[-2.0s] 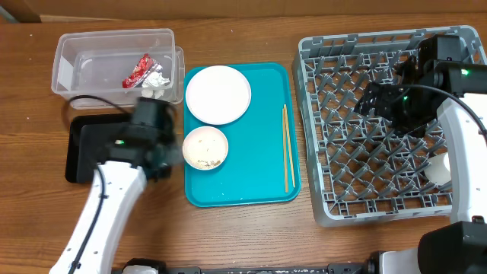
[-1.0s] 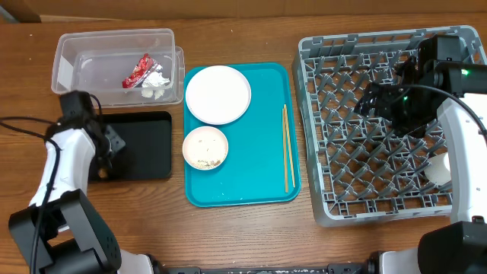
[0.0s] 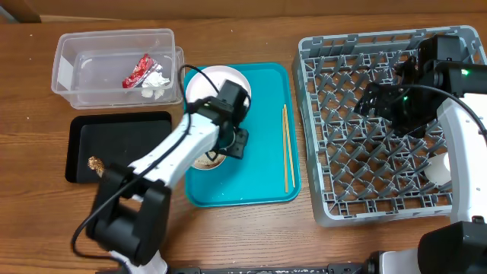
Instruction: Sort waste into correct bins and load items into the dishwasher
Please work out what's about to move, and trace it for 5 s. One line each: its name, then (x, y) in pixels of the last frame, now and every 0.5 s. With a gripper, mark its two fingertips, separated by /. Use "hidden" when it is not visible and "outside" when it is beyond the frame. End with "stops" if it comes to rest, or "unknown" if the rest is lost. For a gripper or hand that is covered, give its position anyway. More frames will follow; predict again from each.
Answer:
small pale pink bowl: (205, 148) (205, 145) (187, 142) (169, 139) (155, 136) (152, 134) (149, 131) (145, 130) (141, 133) (148, 138) (205, 122)
rice leftovers: (205, 155) (205, 151) (184, 151) (163, 150) (147, 149) (146, 151) stops
robot's left gripper: (221, 146)/(239, 150) (225, 152)/(225, 152) (209, 137)/(209, 137) (174, 126)/(174, 126) (158, 131)/(158, 130) (149, 124)/(149, 124) (145, 118)/(145, 118) (134, 119)/(134, 119) (127, 120)/(127, 120) (136, 125)/(136, 125) (205, 116)/(205, 116)

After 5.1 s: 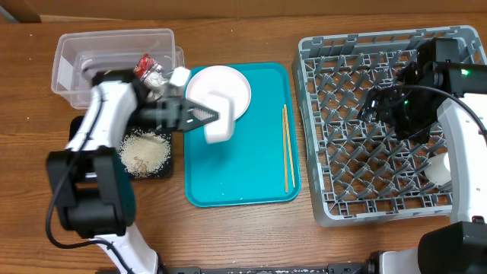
small pale pink bowl: (218, 118) (243, 126) (241, 137) (241, 140) (241, 140) (241, 140) (241, 140) (243, 137) (254, 115) hidden (426, 47)
robot's left gripper: (223, 115)/(223, 115) (262, 133)/(262, 133) (259, 147)/(259, 147) (247, 145)/(257, 149) (157, 107)/(179, 104) (124, 119)/(151, 109) stops
robot's right gripper: (360, 121)/(398, 135) (360, 121)/(398, 135) (360, 121)/(398, 134) (360, 121)/(398, 134) (346, 95)/(385, 104) (261, 115)/(294, 111) (258, 140)/(275, 139) (264, 147)/(268, 146) (277, 126)/(278, 126) (393, 31)/(394, 31) (440, 67)/(440, 67)

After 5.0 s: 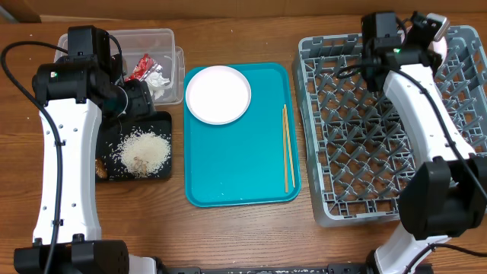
small pale pink bowl: (426, 47) (411, 60) (402, 72) (383, 84) (375, 91) (367, 98) (362, 102) stops
pale pink plate: (218, 94) (218, 94) (218, 94) (218, 94) (218, 94) (218, 94) (218, 94) (217, 99) (216, 121) (229, 131) (239, 139)
robot's left gripper: (124, 118)/(152, 108) (124, 120)/(152, 110) (124, 120)/(152, 110) (124, 120)/(152, 110) (123, 121)/(154, 109) (150, 101)/(183, 94) (230, 100)/(259, 107) (234, 122)/(249, 128) (243, 134)/(243, 134) (257, 141)/(257, 141) (267, 146)/(273, 148)
robot's right gripper: (440, 67)/(440, 67) (421, 77)/(421, 77) (411, 90)/(412, 90) (388, 105)/(389, 105) (366, 121)/(377, 123) (406, 109)/(436, 127) (400, 115)/(434, 136) (399, 114)/(432, 135) (399, 114)/(432, 135) (399, 114)/(432, 135) (396, 110)/(430, 131)

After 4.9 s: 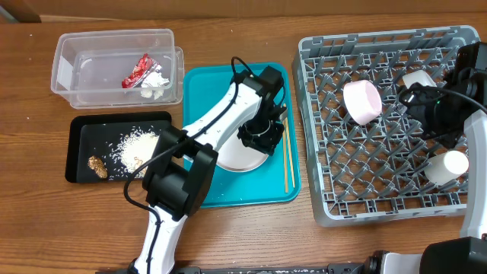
pale pink plate: (239, 139) (239, 139) (239, 139) (239, 139) (239, 140) (243, 136) (256, 106) (308, 66) (354, 43) (355, 48) (352, 51)
robot's left gripper: (267, 152)/(272, 154) (231, 106)/(240, 107) (136, 101)/(155, 94) (128, 103)/(152, 93) stops
robot's right gripper: (399, 113)/(432, 134) (355, 102)/(391, 112) (284, 108)/(317, 104) (262, 139)/(286, 136) (268, 146)/(277, 146) (274, 150)/(275, 150) (285, 133)/(285, 133) (364, 71)/(364, 72) (404, 67)/(405, 67) (386, 67)/(386, 67) (382, 71)/(382, 71)

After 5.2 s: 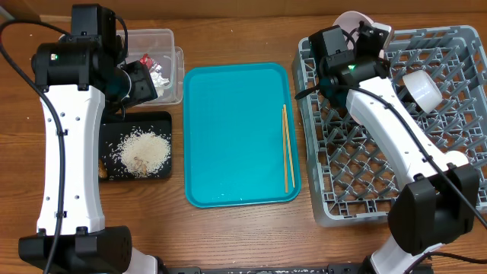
pale pink plate: (355, 50) (353, 53) (353, 57) (341, 70) (336, 76) (336, 76) (336, 76) (336, 76) (337, 73) (340, 69) (341, 67)
robot's right gripper: (384, 70)/(384, 70) (379, 77)/(379, 77) (375, 86)/(375, 86) (367, 93)/(367, 93) (354, 96)/(376, 99) (387, 114)/(420, 123) (378, 163)/(383, 165) (365, 185)/(370, 187) (356, 180)/(360, 182) (354, 178)/(358, 180) (352, 177)/(356, 179)

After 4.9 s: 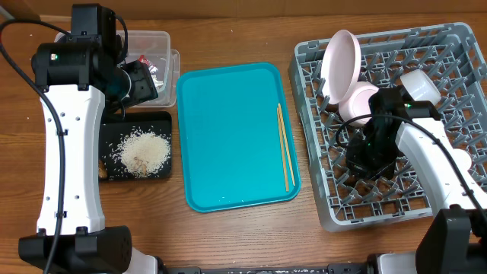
wooden chopstick: (282, 149) (282, 149) (282, 149) (282, 149) (282, 149) (282, 149) (281, 149) (275, 155) (298, 136) (325, 122) hidden
robot's right gripper: (352, 177)/(356, 179) (350, 175)/(364, 179) (325, 119)/(342, 119) (274, 146)/(289, 142) (273, 155)/(288, 152) (276, 162)/(289, 160) (281, 164)/(285, 164) (280, 170)/(280, 169) (304, 136)/(305, 136) (329, 150)/(329, 150) (325, 158)/(338, 155)

